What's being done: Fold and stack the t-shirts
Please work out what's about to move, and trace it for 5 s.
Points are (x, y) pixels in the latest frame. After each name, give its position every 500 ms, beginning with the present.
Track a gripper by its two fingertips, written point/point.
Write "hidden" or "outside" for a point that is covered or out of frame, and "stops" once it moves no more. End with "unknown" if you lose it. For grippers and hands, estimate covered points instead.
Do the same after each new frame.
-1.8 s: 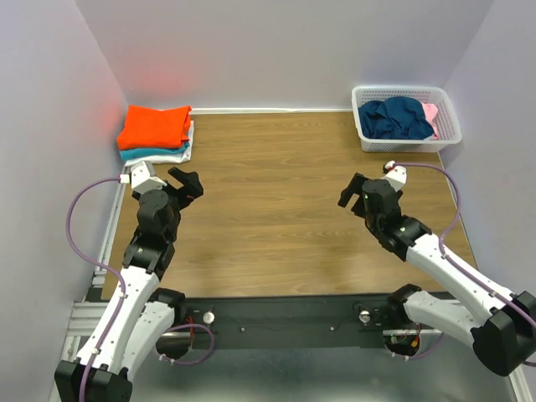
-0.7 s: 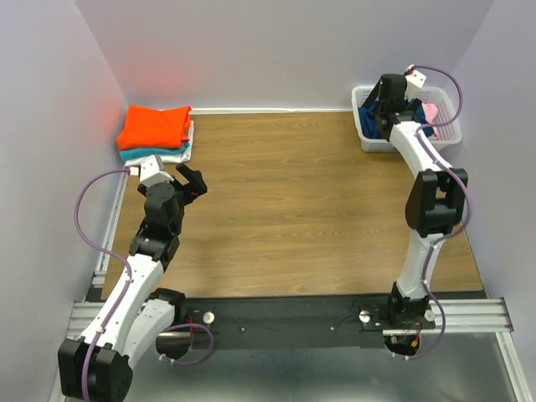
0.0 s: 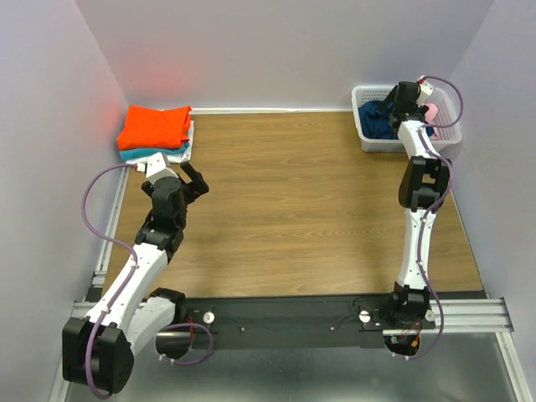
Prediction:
dark blue t-shirt: (394, 120) (393, 119) (393, 112) (395, 99) (378, 87) (332, 103) (283, 176) (283, 228) (288, 227) stops
robot's left gripper: (174, 185)/(199, 173) (175, 186)/(200, 174) (173, 184)/(198, 172) (171, 182)/(196, 170) (174, 181)/(199, 170) (177, 179)/(201, 169) (183, 189)/(206, 177) (190, 214)/(212, 201) (201, 237)/(221, 224) (208, 237)/(221, 228) (217, 224)/(217, 224)
robot's right gripper: (384, 109)/(402, 122) (390, 116)/(390, 116) (404, 83)/(404, 83) (412, 57)/(412, 57) (417, 0)/(417, 0) (334, 11)/(334, 11) (323, 97)/(323, 97) (345, 178)/(353, 181) (354, 169)/(379, 181) (353, 170)/(378, 182) (335, 178)/(361, 185)

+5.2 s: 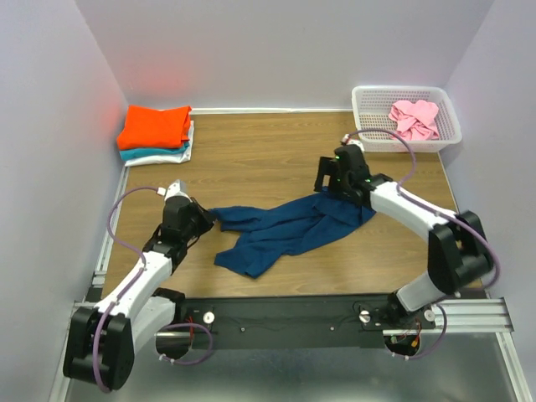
dark blue t-shirt: (288, 226) (286, 226) (286, 226) (283, 220) (276, 194) (278, 187) (266, 251) (273, 238) (277, 248) stops
robot's left gripper: (215, 214)/(215, 214) (211, 206)/(211, 206) (208, 205)/(208, 205) (206, 202)/(206, 202) (182, 162)/(182, 162) (97, 153)/(97, 153) (50, 220)/(50, 220) (173, 93)/(173, 93) (204, 136)/(226, 129) (209, 168)/(232, 162) (215, 181)/(237, 175)
robot's right gripper: (316, 184)/(341, 187) (306, 189)/(327, 191) (327, 189)/(327, 189) (343, 165)/(343, 165) (396, 129)/(396, 129) (461, 87)/(461, 87) (514, 97)/(514, 97) (397, 105)/(397, 105) (358, 155)/(383, 165) (346, 166)/(371, 175) (335, 185)/(359, 191)

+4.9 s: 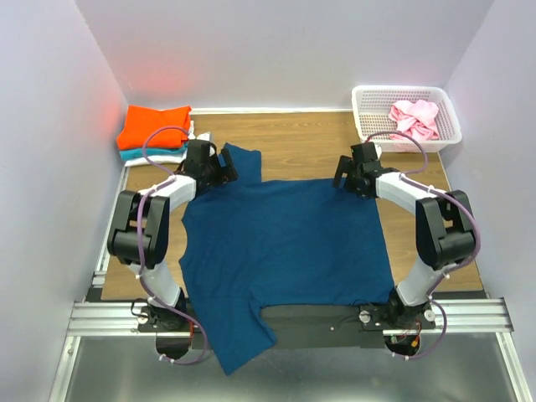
dark blue t-shirt: (277, 248) (279, 244) (279, 233) (279, 220) (279, 216) (279, 215) (279, 214) (279, 214) (278, 204) (277, 198) (276, 198)
robot's left gripper: (214, 180)/(236, 174) (217, 173)/(239, 167) (218, 163)/(239, 156) (217, 153)/(238, 147) (217, 147)/(238, 140) (217, 145)/(237, 138) (213, 143)/(236, 136) (220, 184)/(243, 178) (219, 171)/(241, 165) (219, 164)/(241, 159) (220, 198)/(245, 192)
robot's right gripper: (336, 184)/(360, 191) (332, 179)/(355, 185) (331, 171)/(354, 176) (330, 161)/(353, 166) (330, 157)/(352, 162) (329, 156)/(352, 162) (327, 156)/(350, 160) (321, 184)/(345, 186) (318, 173)/(342, 175) (319, 168)/(342, 170) (330, 160)/(355, 166)

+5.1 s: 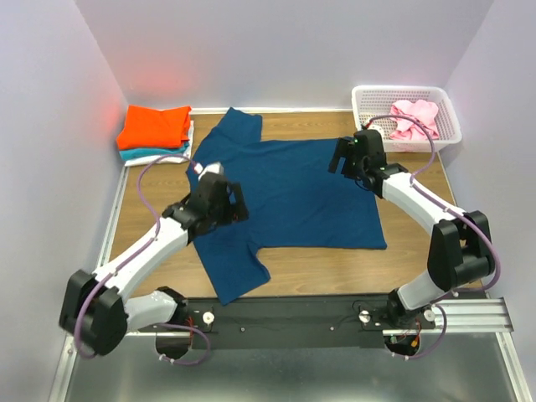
robot's left gripper: (221, 218)/(246, 212) (223, 279)/(250, 271) (227, 290)/(250, 284) (234, 292)/(252, 288) (241, 294)/(248, 292) (246, 293)/(246, 293) (245, 274)/(245, 274) (242, 260)/(242, 260) (242, 255)/(242, 255) (240, 250)/(240, 250) (237, 240)/(237, 240)
robot's right gripper: (330, 165)/(355, 172) (331, 170)/(356, 177) (332, 171)/(356, 178) (332, 171)/(357, 178) (334, 173)/(359, 180) (336, 172)/(361, 179) (348, 181)/(371, 194) (361, 217)/(382, 234) (361, 236)/(378, 250) (365, 236)/(372, 242) (369, 236)/(369, 236)

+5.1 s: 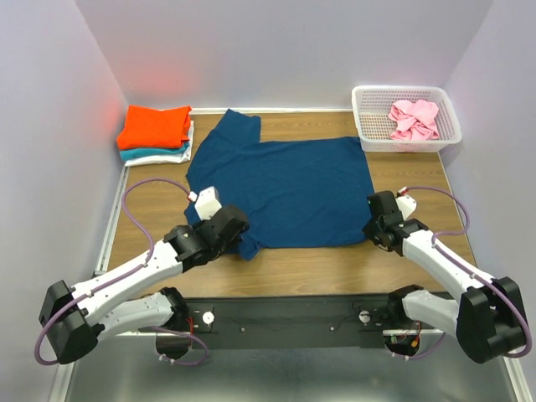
dark blue t-shirt: (276, 189) (276, 183) (276, 178) (276, 176) (276, 175) (276, 175) (276, 175) (276, 175) (276, 175) (277, 185) (278, 199)
robot's left gripper: (234, 234)/(234, 234) (231, 202)/(231, 202) (227, 183)/(227, 183) (226, 175)/(226, 175) (226, 170)/(226, 170) (212, 163)/(237, 160) (210, 187)/(235, 181) (209, 204)/(232, 196) (208, 201)/(231, 193) (211, 211)/(232, 201) (203, 232)/(224, 219)
robot's right gripper: (369, 232)/(369, 232) (364, 210)/(365, 210) (361, 194)/(361, 194) (359, 187)/(359, 187) (358, 185)/(358, 185) (349, 170)/(371, 182) (334, 178)/(357, 188) (322, 172)/(345, 181) (329, 166)/(353, 176) (330, 189)/(354, 198) (338, 214)/(361, 223)

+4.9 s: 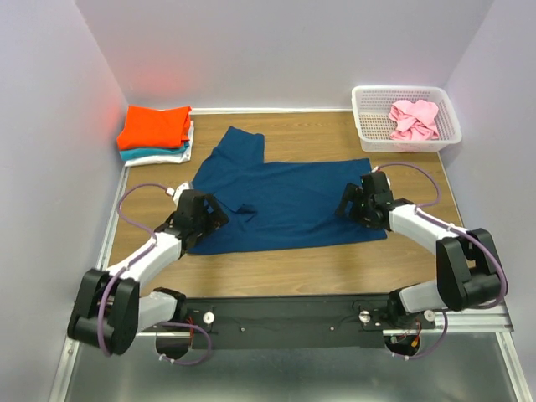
robot's left gripper: (205, 229)/(226, 217) (218, 213)/(240, 203) (235, 211)/(256, 203) (239, 204)/(261, 196) (245, 185)/(267, 179) (219, 178)/(243, 168) (199, 230)/(219, 215) (198, 230)/(218, 214) (198, 229)/(218, 214) (203, 206)/(224, 192) (223, 211)/(245, 200)
robot's right gripper: (337, 212)/(360, 222) (337, 208)/(360, 217) (337, 208)/(361, 218) (339, 208)/(363, 217) (340, 206)/(364, 215) (294, 205)/(316, 203) (227, 218)/(243, 208) (224, 207)/(242, 198) (235, 186)/(257, 179) (311, 173)/(336, 178) (320, 206)/(345, 213)

